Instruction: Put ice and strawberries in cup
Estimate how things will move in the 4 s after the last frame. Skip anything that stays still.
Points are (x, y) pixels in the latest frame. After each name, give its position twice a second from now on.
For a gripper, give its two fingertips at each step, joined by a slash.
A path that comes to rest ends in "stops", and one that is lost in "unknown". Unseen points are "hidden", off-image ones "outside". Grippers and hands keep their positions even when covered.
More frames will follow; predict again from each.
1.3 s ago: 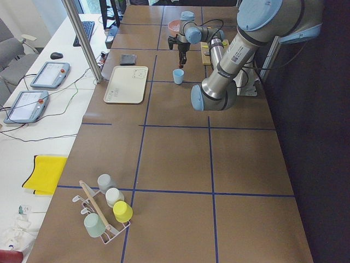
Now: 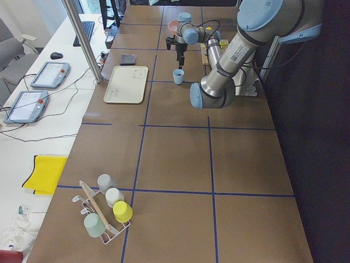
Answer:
robot's left gripper: (179, 72)/(179, 64) (172, 85)/(175, 76) (159, 106)/(166, 96) (154, 137)/(163, 124) (157, 166)/(164, 149) (167, 182)/(172, 162) (172, 190)/(176, 170) (172, 194)/(176, 174) (172, 194)/(176, 174)

